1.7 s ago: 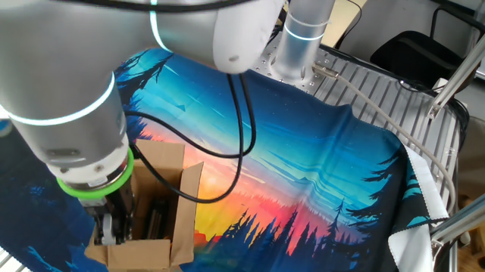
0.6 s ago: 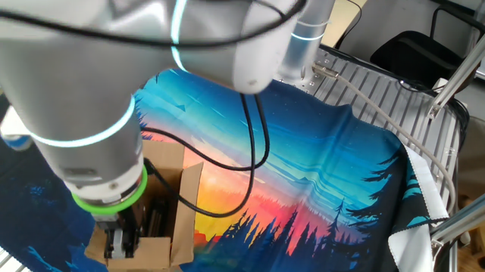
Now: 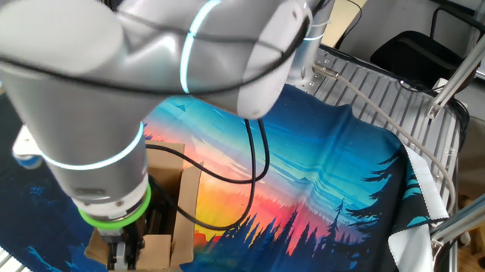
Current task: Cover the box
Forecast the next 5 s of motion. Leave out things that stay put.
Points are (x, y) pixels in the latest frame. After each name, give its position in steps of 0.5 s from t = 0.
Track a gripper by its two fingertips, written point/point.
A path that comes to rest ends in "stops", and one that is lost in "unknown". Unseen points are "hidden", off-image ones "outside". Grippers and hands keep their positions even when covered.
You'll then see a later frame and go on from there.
robot gripper: (124, 270)/(127, 266) (124, 267)/(126, 262) (123, 263)/(125, 259) (122, 260)/(124, 255) (114, 243)/(117, 239) (110, 227)/(113, 223) (112, 215)/(114, 210) (120, 208)/(122, 203) (125, 199)/(127, 195) (131, 189)/(133, 185) (136, 184)/(137, 180)

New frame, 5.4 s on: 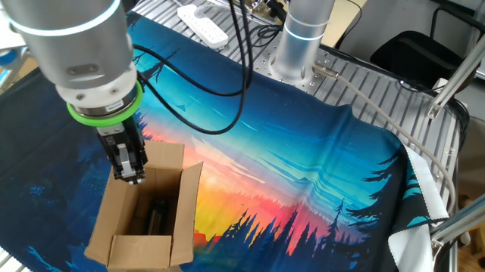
robot gripper: (136, 184)/(137, 180) (139, 182)/(140, 178) (143, 181)/(144, 177) (160, 170)/(160, 165) (170, 144)/(168, 140) (164, 133)/(162, 130) (164, 131)/(162, 129) (165, 128)/(162, 125) (164, 131)/(160, 129) (161, 137)/(158, 135) (160, 140)/(157, 137)

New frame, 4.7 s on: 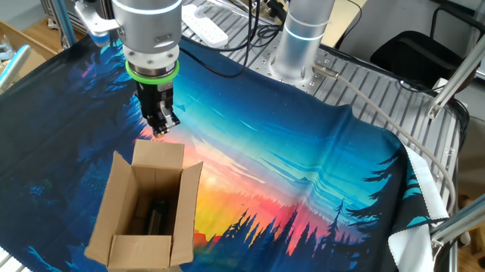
robot gripper: (161, 138)/(158, 136) (159, 141)/(157, 138) (154, 151)/(153, 147) (153, 160)/(153, 156) (156, 168)/(156, 165) (158, 178)/(158, 174) (160, 184)/(159, 181) (163, 183)/(162, 180) (159, 180)/(159, 176) (147, 175)/(148, 171) (136, 169)/(136, 165)

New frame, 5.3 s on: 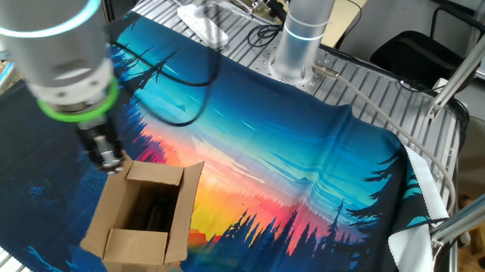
brown cardboard box: (143, 214) (143, 214) (143, 214) (143, 214) (146, 214) (154, 215) (161, 216) (162, 217) (149, 215) stops
robot gripper: (114, 173)/(115, 169) (99, 175)/(102, 171) (87, 176)/(90, 172) (90, 182)/(93, 178) (99, 190)/(102, 186) (111, 196)/(114, 191) (121, 198)/(124, 193) (119, 200)/(122, 195) (99, 203)/(102, 198) (100, 200)/(103, 195) (101, 197)/(104, 192)

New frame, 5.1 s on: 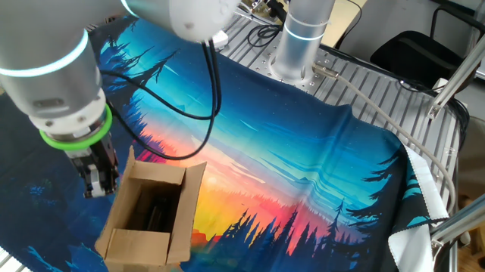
robot gripper: (102, 196)/(105, 192) (104, 199)/(107, 195) (110, 203)/(113, 198) (121, 206)/(124, 202) (133, 209)/(135, 205) (145, 207)/(146, 202) (123, 207)/(125, 202) (113, 201)/(115, 196) (102, 195)/(105, 191) (102, 197)/(105, 193) (107, 201)/(110, 196)

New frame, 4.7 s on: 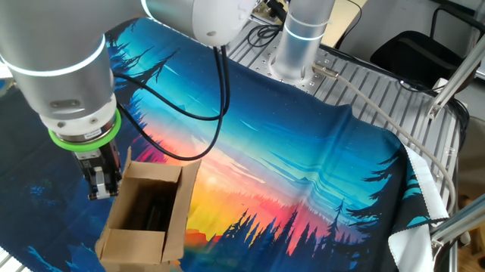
robot gripper: (105, 198)/(108, 193) (108, 202)/(111, 198) (105, 201)/(108, 196) (103, 199)/(106, 195) (108, 196)/(111, 191) (107, 197)/(110, 193) (112, 203)/(115, 198) (115, 205)/(118, 200) (119, 206)/(122, 201) (122, 206)/(125, 202) (133, 204)/(136, 199)

